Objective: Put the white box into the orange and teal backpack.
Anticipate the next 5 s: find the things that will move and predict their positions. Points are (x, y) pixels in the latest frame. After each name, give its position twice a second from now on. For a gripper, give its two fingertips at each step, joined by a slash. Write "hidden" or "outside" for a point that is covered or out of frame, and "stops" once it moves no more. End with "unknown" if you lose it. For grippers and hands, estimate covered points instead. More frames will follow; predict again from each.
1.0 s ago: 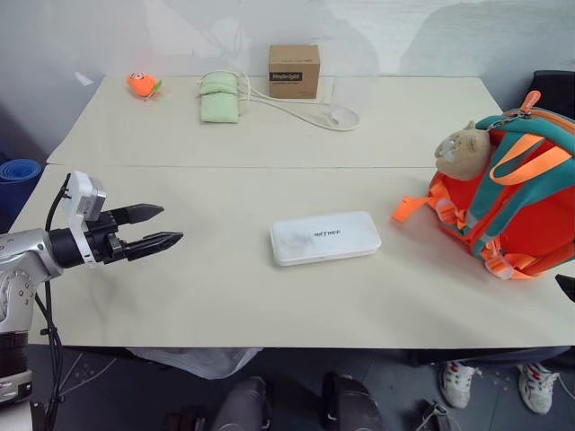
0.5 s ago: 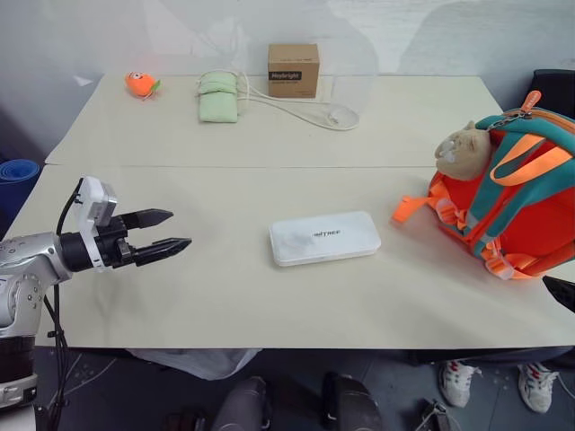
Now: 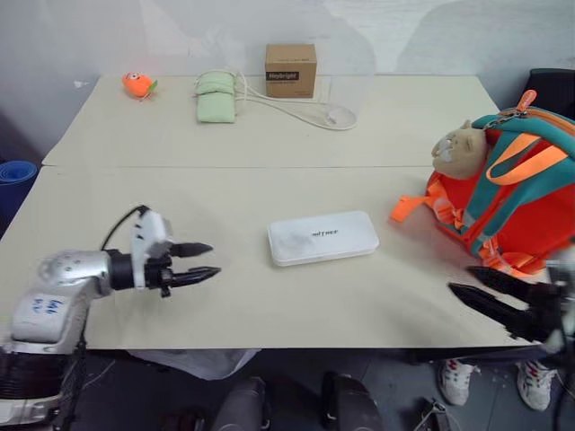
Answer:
white plastic box: (324, 238) (324, 238) (318, 233) (318, 233) (322, 231) (293, 218) (275, 171) (260, 153) (280, 130) (284, 156) (319, 183)
orange and teal backpack: (515, 191) (515, 191) (515, 191) (515, 191) (515, 191) (515, 191) (505, 180) (484, 188) (420, 236) (425, 235) (437, 229)
beige plush keychain: (462, 154) (462, 154) (462, 154) (462, 154) (462, 154) (462, 154) (449, 145) (422, 156) (352, 231) (362, 235) (375, 227)
left gripper: (214, 248)/(222, 269) (261, 251)/(264, 253) (259, 232)/(264, 240) (267, 235)/(272, 230) (301, 239)/(306, 234) (271, 226)/(275, 223) (250, 186)/(253, 183) (238, 172)/(241, 167) (249, 158)/(252, 153) (251, 177)/(255, 177) (294, 190)/(293, 204)
right gripper: (447, 285)/(464, 268) (383, 236)/(386, 234) (369, 246)/(373, 242) (373, 236)/(377, 233) (372, 245)/(376, 242) (470, 245)/(514, 241) (423, 191)/(466, 185) (406, 213)/(439, 198) (392, 308)/(413, 273) (398, 297)/(417, 265) (402, 291)/(419, 260)

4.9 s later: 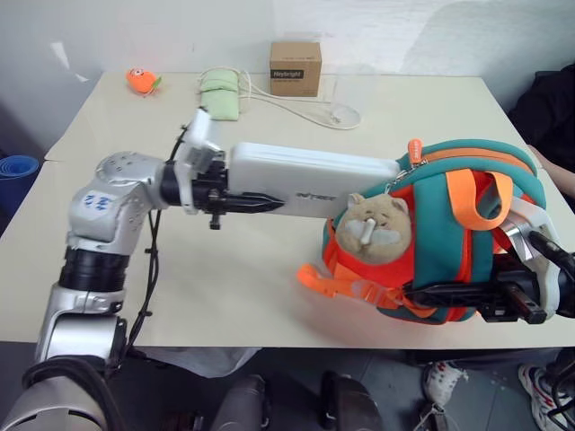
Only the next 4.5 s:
white plastic box: (312, 182) (349, 188) (345, 195) (376, 185) hidden hidden hidden hidden hidden hidden
orange and teal backpack: (434, 230) (448, 226) (445, 225) (438, 222) (424, 213) (433, 215) (425, 218) (417, 219) (420, 211) (426, 211)
beige plush keychain: (374, 228) (381, 221) (374, 236) (363, 224) (347, 216) (367, 219) (319, 192) (279, 194) (283, 224) (304, 226)
left gripper: (286, 189)/(286, 203) (325, 193)/(324, 208) (324, 197)/(321, 213) (355, 186)/(350, 203) (354, 179)/(342, 226) (358, 193)/(358, 239) (308, 175)/(309, 202) (266, 181)/(266, 196) (255, 209)/(257, 230) (226, 198)/(228, 225)
right gripper: (404, 293)/(420, 261) (393, 284)/(414, 255) (394, 288)/(414, 258) (392, 283)/(411, 253) (378, 271)/(402, 243) (378, 272)/(402, 244) (391, 274)/(414, 247) (416, 272)/(438, 248) (476, 261)/(488, 241) (553, 244)/(564, 224)

